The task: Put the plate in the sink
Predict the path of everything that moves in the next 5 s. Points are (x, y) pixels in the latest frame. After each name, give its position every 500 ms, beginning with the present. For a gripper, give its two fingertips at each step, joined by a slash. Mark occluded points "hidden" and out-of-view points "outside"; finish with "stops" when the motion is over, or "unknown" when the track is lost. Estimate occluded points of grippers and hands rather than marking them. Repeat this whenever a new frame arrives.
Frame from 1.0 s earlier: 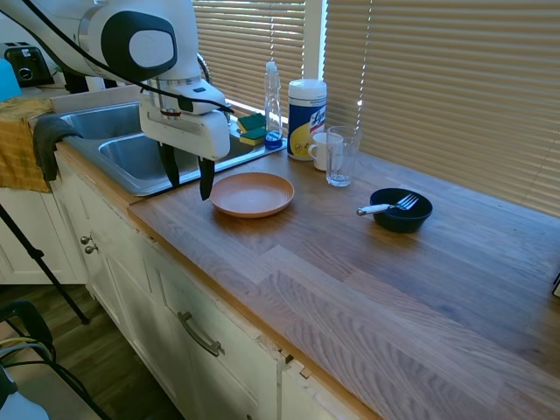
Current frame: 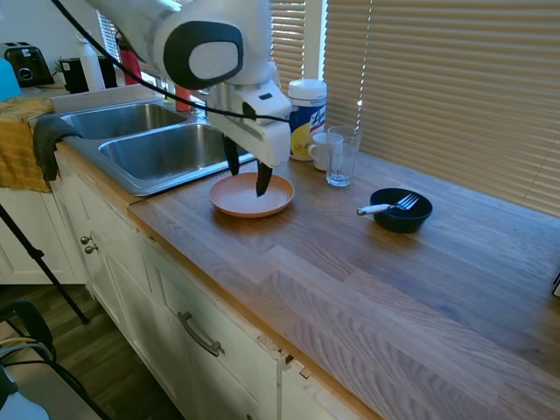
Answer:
orange plate: (252, 194) (252, 194) (252, 194) (250, 194) (246, 191) (243, 186) (209, 149) (169, 119) (174, 147) (188, 171) hidden
gripper: (262, 192)/(238, 173) (284, 207)/(264, 185) (285, 213)/(264, 190) (280, 213)/(265, 197) (273, 211)/(267, 204) (271, 204)/(271, 203) (250, 148)/(250, 148) (198, 116)/(198, 116) (196, 141)/(196, 141) (208, 168)/(208, 168) (212, 168)/(210, 167)

